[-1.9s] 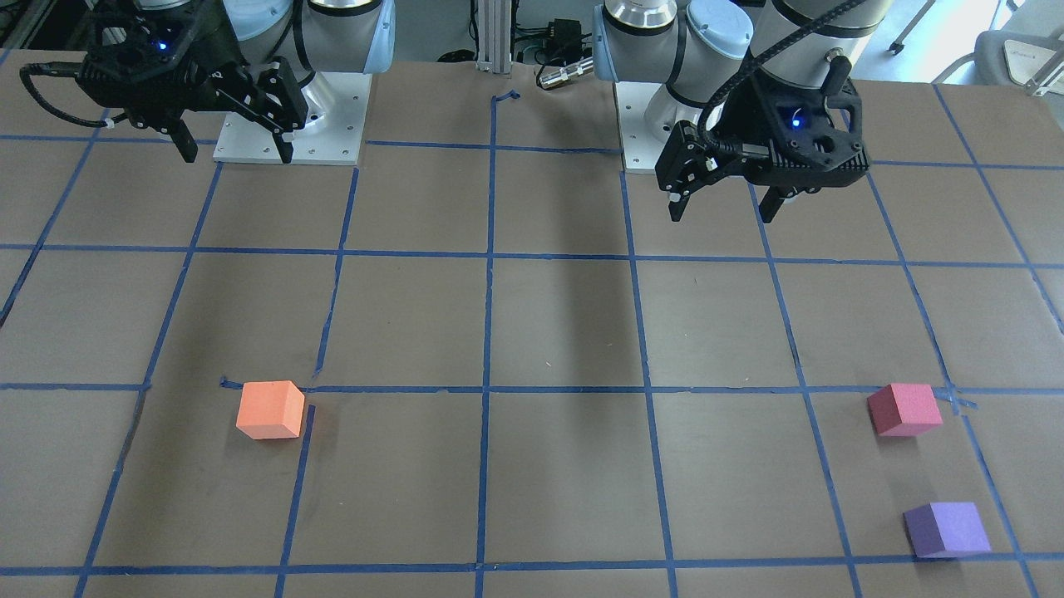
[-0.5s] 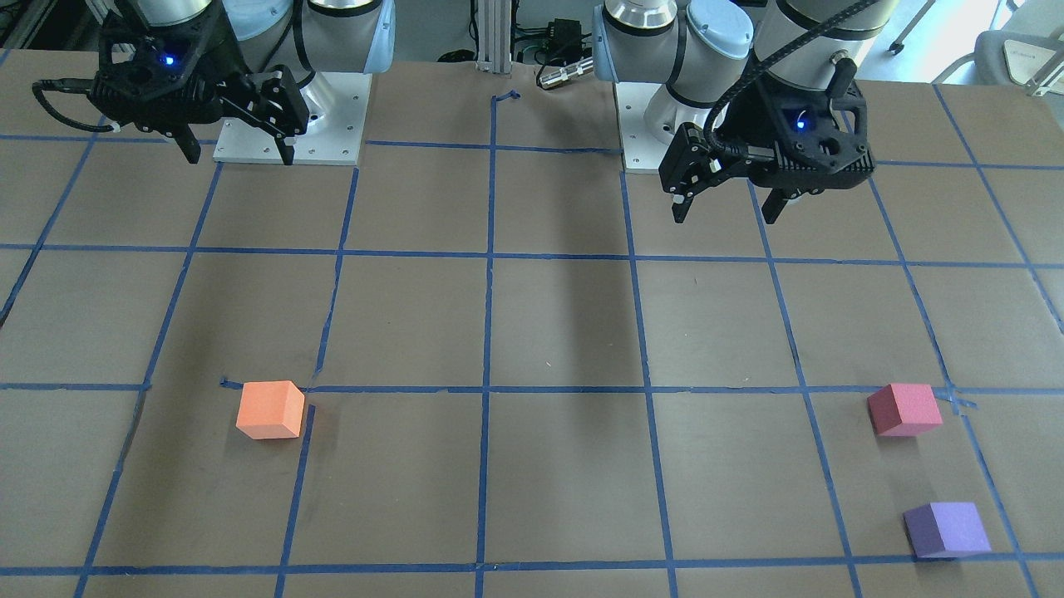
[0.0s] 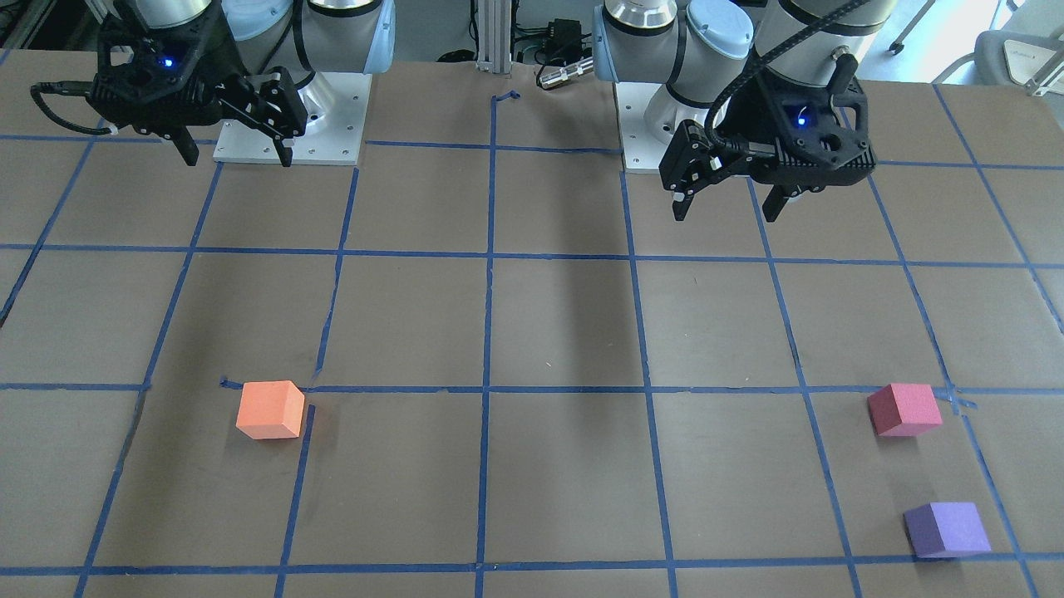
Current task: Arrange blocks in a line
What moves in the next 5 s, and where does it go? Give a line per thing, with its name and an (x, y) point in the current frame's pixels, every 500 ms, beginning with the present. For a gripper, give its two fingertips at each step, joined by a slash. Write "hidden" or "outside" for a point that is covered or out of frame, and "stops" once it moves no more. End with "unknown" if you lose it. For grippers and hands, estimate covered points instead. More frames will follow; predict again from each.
orange block: (271, 410) (271, 410) (271, 410) (271, 410) (271, 410) (271, 410) (271, 410) (278, 420) (313, 434) (403, 453) (484, 470)
robot's left gripper: (761, 217)/(680, 216) (761, 216)/(680, 215) (760, 218)/(679, 217) (771, 227)/(691, 227) (770, 217)/(688, 214) (770, 205)/(687, 202) (768, 202)/(686, 199) (766, 204)/(684, 201) (768, 199)/(686, 196) stops
robot's right gripper: (287, 163)/(200, 162) (280, 166)/(193, 163) (269, 194)/(182, 188) (280, 285)/(198, 282) (294, 382)/(219, 382) (292, 411)/(223, 412) (296, 416)/(236, 418) (285, 426)/(242, 427) (330, 433)/(287, 433) (433, 446)/(393, 445) (505, 468)/(466, 465)

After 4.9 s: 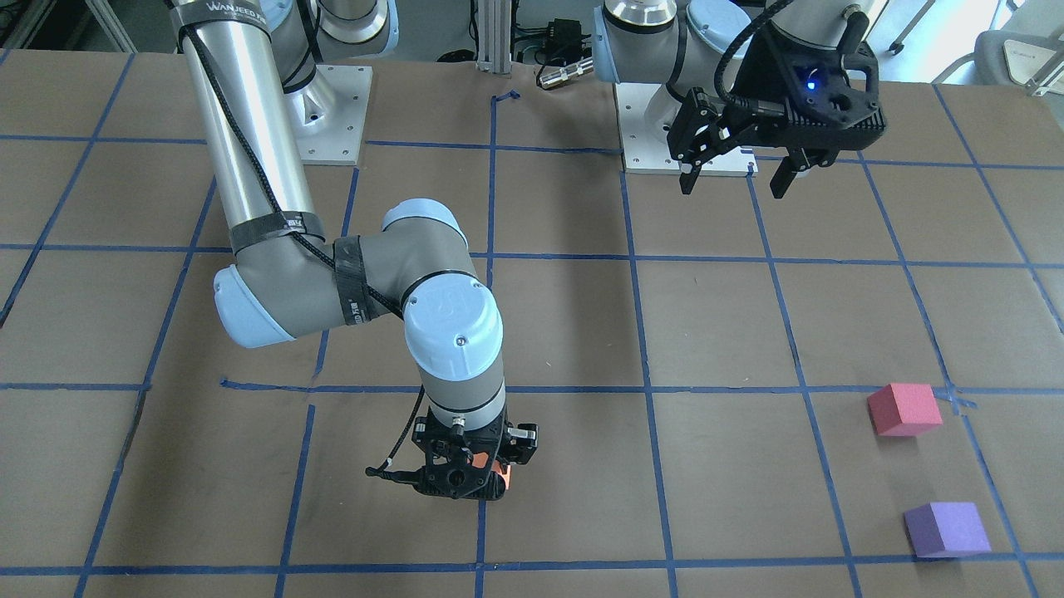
orange block: (482, 468) (496, 477) (509, 485) (509, 485) (509, 485) (509, 485) (509, 485) (509, 485) (511, 485) (560, 490) (609, 495)
robot's left gripper: (769, 194)/(686, 191) (766, 188)/(684, 184) (765, 192)/(683, 188) (764, 190)/(682, 186) (764, 202)/(684, 199) (756, 264)/(676, 260) (684, 374)/(608, 364) (593, 450)/(524, 439) (546, 479)/(481, 469) (530, 496)/(484, 489) (613, 497)/(572, 497)
robot's right gripper: (499, 466)/(460, 463) (529, 485)/(490, 481) (527, 489)/(489, 485) (531, 490)/(485, 485) (538, 485)/(470, 478) (446, 431)/(366, 424) (297, 361)/(206, 363) (235, 331)/(145, 337) (216, 334)/(124, 340) stops

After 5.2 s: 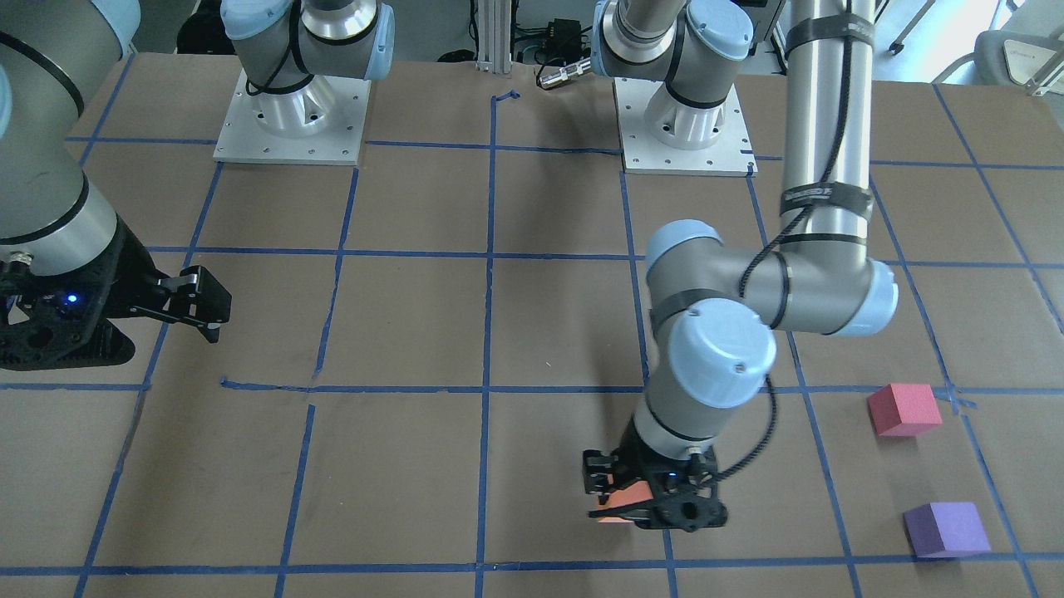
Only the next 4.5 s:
orange block: (630, 497) (768, 485) (905, 472) (960, 467) (943, 468) (932, 468) stops
robot's left gripper: (693, 498)/(654, 502) (853, 498)/(815, 501) (960, 481)/(921, 477) (976, 473)/(939, 468) (955, 475)/(921, 473) (934, 475)/(902, 474) (934, 474)/(898, 472) (965, 441)/(903, 436) (901, 308)/(823, 294) (755, 200)/(670, 174)
robot's right gripper: (214, 336)/(121, 342) (213, 338)/(121, 343) (215, 333)/(122, 339) (228, 316)/(135, 323) (231, 303)/(139, 310) (237, 318)/(148, 325) stops

